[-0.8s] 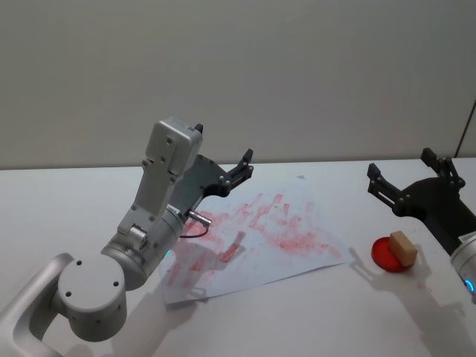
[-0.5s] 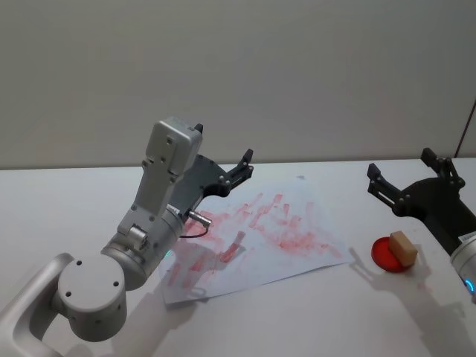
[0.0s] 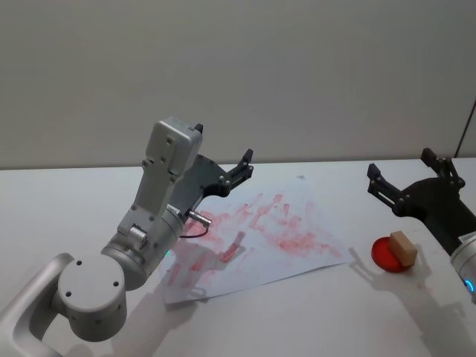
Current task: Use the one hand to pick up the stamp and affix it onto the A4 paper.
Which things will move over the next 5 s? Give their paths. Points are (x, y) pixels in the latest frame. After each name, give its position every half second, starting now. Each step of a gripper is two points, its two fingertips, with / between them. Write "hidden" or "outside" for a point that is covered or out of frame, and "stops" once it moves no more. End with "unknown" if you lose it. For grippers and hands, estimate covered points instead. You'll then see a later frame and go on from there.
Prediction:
wooden block stamp: (402, 249) (402, 249) (402, 249) (402, 249) (402, 249) (402, 249) (402, 249) (402, 249) (397, 251) (397, 251) (384, 232)
robot's right gripper: (372, 169)/(423, 154) (378, 173)/(428, 158) (419, 213)/(471, 202) (419, 240)/(469, 230) (404, 250)/(451, 239) (394, 251)/(440, 239) (379, 251)/(423, 238) (378, 249)/(411, 239) (387, 246)/(399, 242) (388, 246)/(398, 243) (379, 230)/(388, 227)

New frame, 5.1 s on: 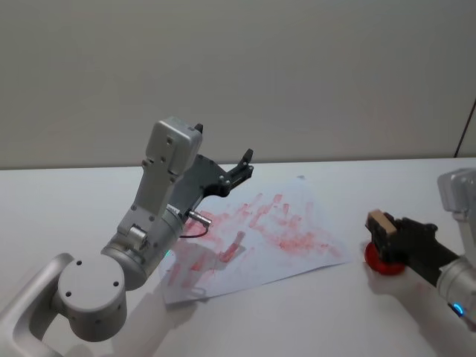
wooden block stamp: (381, 227) (341, 204) (311, 228) (299, 241) (295, 240) (326, 225) (365, 206) (396, 216) (408, 235) (399, 237) (393, 240)
robot's right gripper: (372, 222)/(382, 218) (332, 202)/(341, 196) (300, 226)/(307, 220) (290, 240)/(297, 234) (288, 240)/(295, 234) (294, 202)/(301, 196) (347, 184)/(357, 179) (396, 218)/(406, 214) (402, 233)/(412, 229) (390, 233)/(399, 229) (381, 233)/(390, 229)

